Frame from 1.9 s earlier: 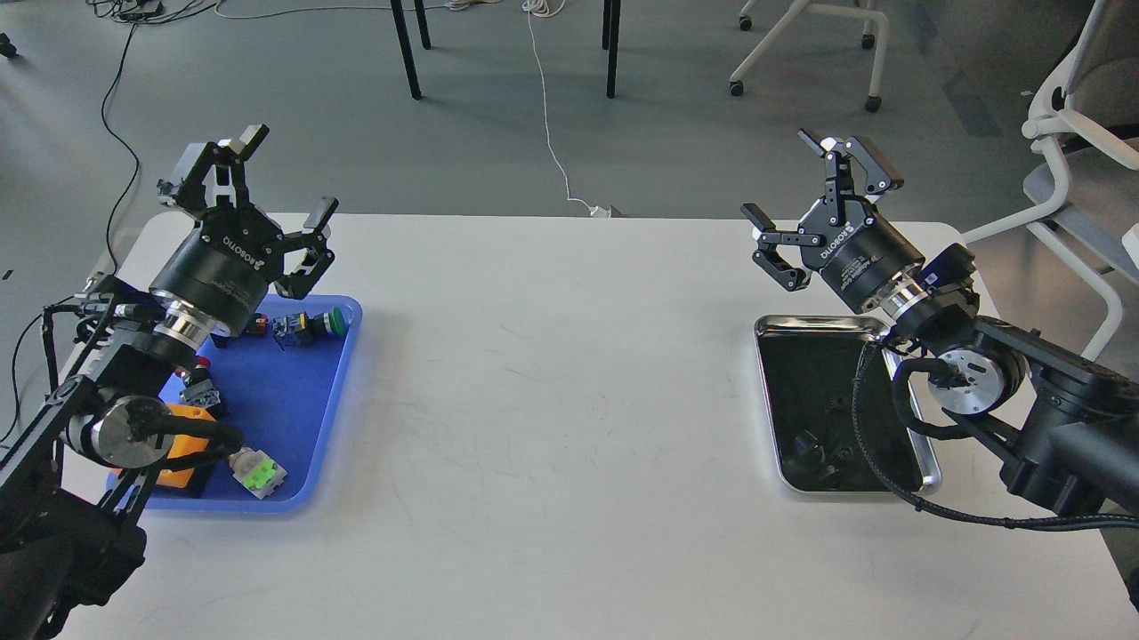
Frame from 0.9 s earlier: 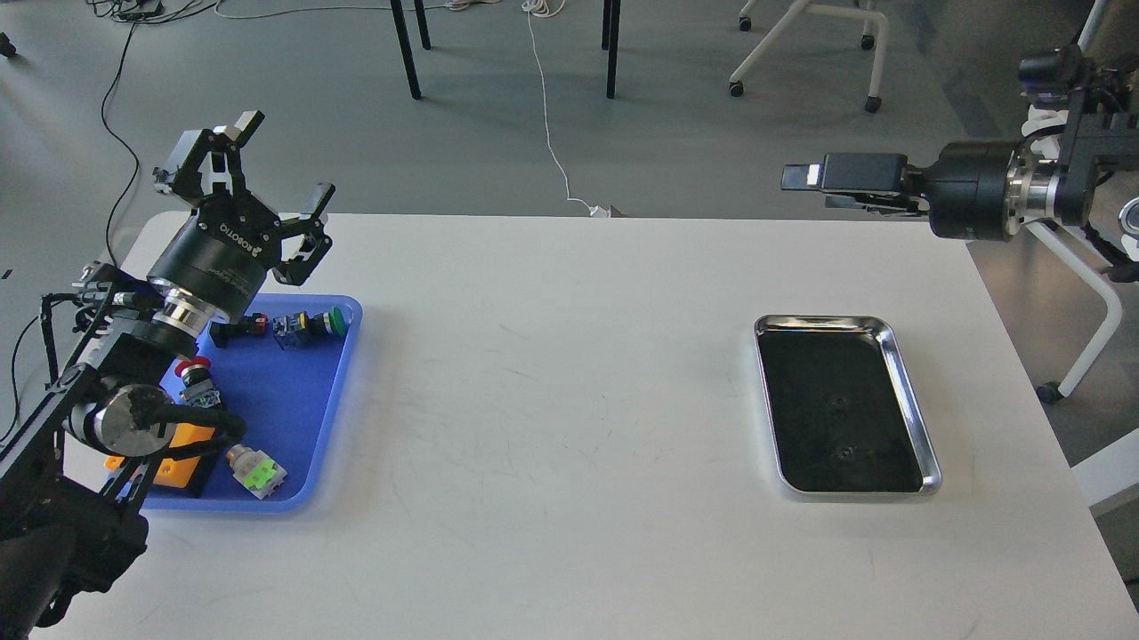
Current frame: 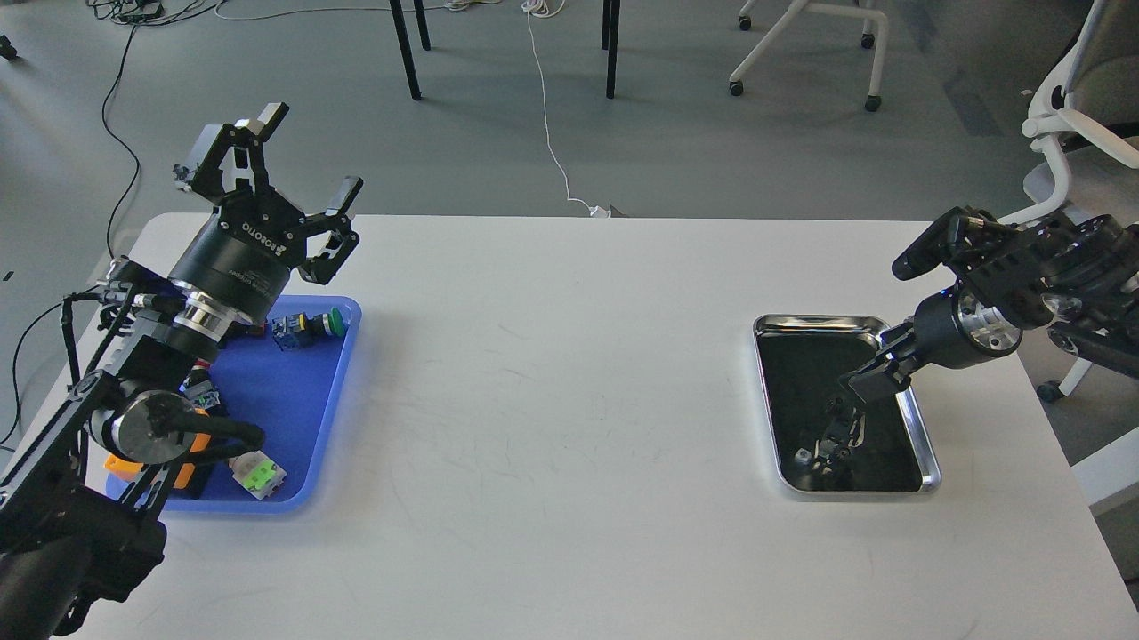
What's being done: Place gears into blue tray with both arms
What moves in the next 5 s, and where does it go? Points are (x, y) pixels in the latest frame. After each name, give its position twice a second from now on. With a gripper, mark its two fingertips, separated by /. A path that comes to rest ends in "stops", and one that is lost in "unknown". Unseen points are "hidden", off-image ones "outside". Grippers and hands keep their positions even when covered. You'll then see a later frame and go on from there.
small black gear: (838, 405) (838, 405) (838, 405) (838, 405) (838, 405) (829, 388) (648, 369) (588, 422) stops
robot's left gripper: (281, 111)/(353, 178) (275, 107)/(348, 174) (270, 104)/(343, 171) (269, 103)/(343, 170) (268, 102)/(342, 169) (263, 99)/(337, 167) stops
robot's right gripper: (853, 385)/(890, 348) (823, 402)/(854, 367) (817, 416)/(843, 386) (823, 417)/(847, 391) (830, 413)/(842, 401) (821, 386)/(830, 376) (643, 356)/(651, 344) (577, 428)/(583, 415) (575, 436)/(583, 421) (590, 439)/(602, 416) (600, 409)/(628, 358)

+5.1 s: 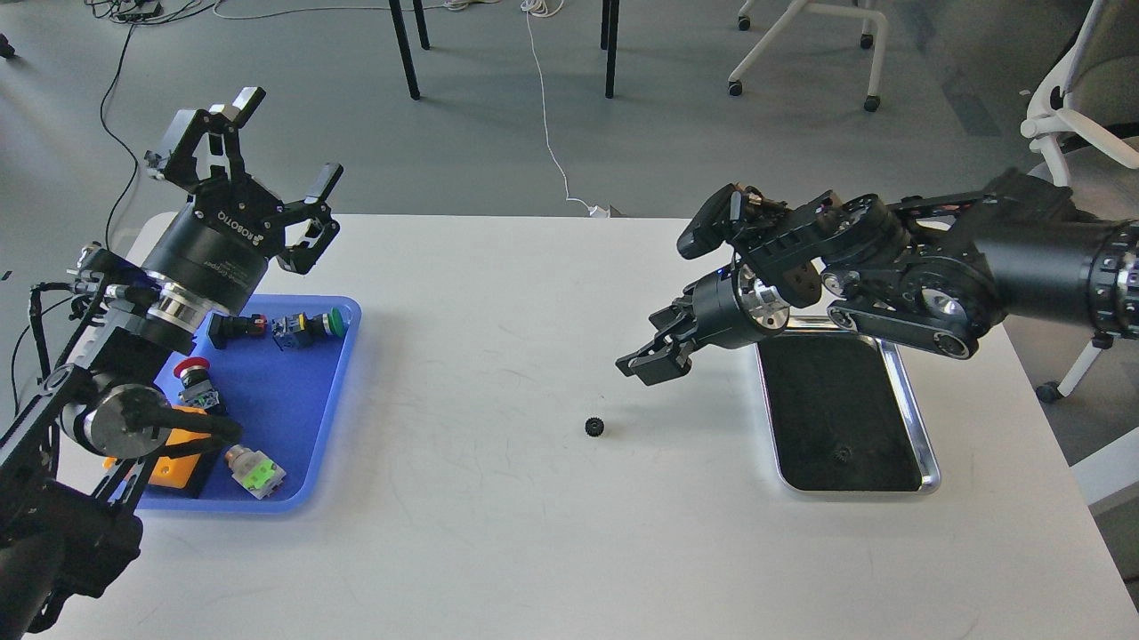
small black gear: (594, 427) (594, 427) (594, 427) hidden hidden (594, 427) (594, 427) (594, 427) (506, 386) (410, 342) (295, 363)
robot's left gripper: (257, 95)/(332, 164) (259, 90)/(331, 156) (571, 232)/(546, 242) (652, 418)/(620, 359) (654, 451)/(626, 392) (620, 455)/(595, 410) (603, 444)/(587, 416) (599, 436)/(591, 423) (603, 430)/(597, 419) (450, 344)/(443, 333) (301, 363)/(292, 353)
robot's right gripper: (625, 373)/(658, 324) (786, 151)/(775, 218) (941, 200)/(888, 262) (964, 213)/(909, 275) (964, 213)/(910, 276) (965, 218)/(911, 280) (963, 218)/(910, 280) (963, 219)/(910, 281) (964, 219)/(910, 281) (956, 225)/(904, 287) (945, 229)/(895, 291)

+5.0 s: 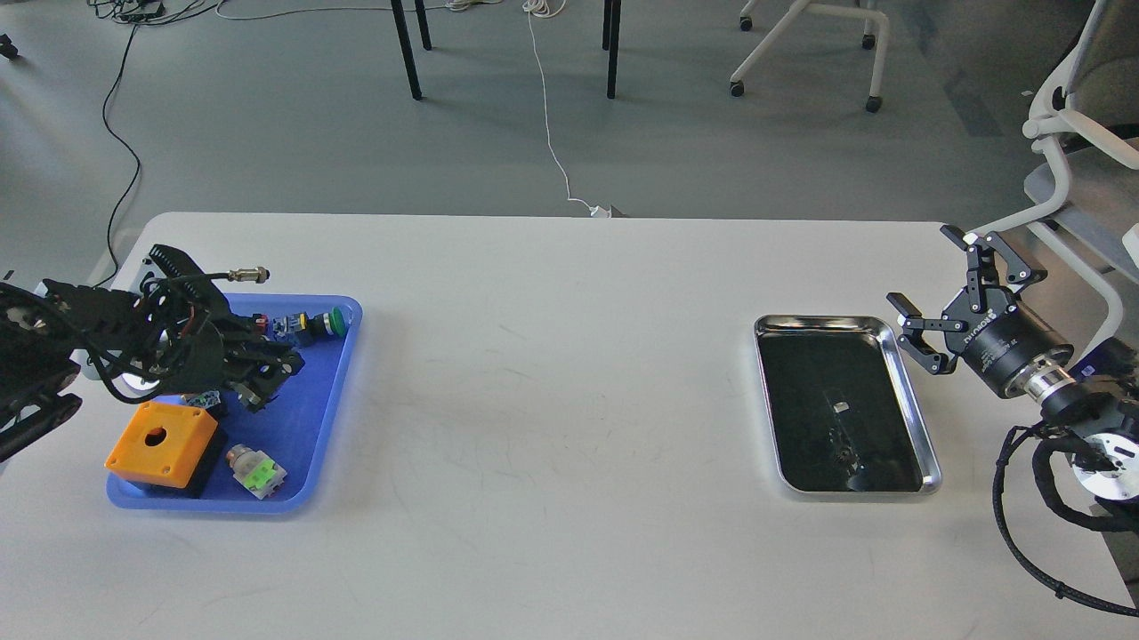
small black gear: (290, 364) (258, 372) stops
robot's left gripper: (299, 365)/(290, 355) (263, 373)/(253, 364) (264, 375)/(251, 364) (267, 381)/(245, 363) (287, 328)/(238, 292) (360, 118)/(332, 143) (314, 121)/(365, 181) (332, 139)/(391, 198) (327, 139)/(386, 198) stops
robot's right gripper: (945, 229)/(894, 291) (938, 230)/(888, 291) (938, 229)/(887, 290) (939, 228)/(888, 290) (940, 227)/(889, 289) (935, 203)/(882, 265) (919, 206)/(867, 269) (837, 224)/(866, 258) (840, 411)/(883, 369) (836, 469)/(868, 435) (827, 464)/(848, 441)

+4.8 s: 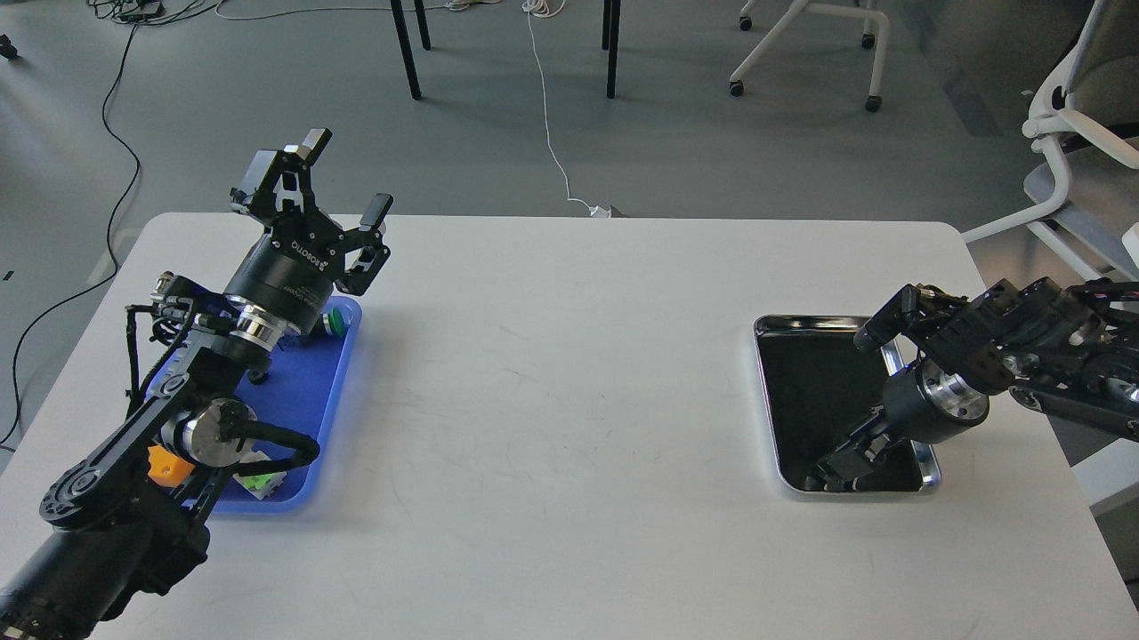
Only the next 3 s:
small black gear: hidden hidden hidden (826, 435) (691, 352) (598, 369) (589, 403)
robot's left gripper: (322, 135)/(383, 195) (319, 134)/(380, 194) (316, 132)/(377, 192) (314, 131)/(375, 191) (302, 127)/(364, 187) (265, 115)/(331, 176) (266, 117)/(332, 179)
robot's right gripper: (829, 467)/(855, 438) (825, 462)/(840, 444) (832, 467)/(845, 452) (830, 447)/(838, 438) (699, 353)/(706, 343) (587, 373)/(595, 363) (589, 403)/(598, 394)

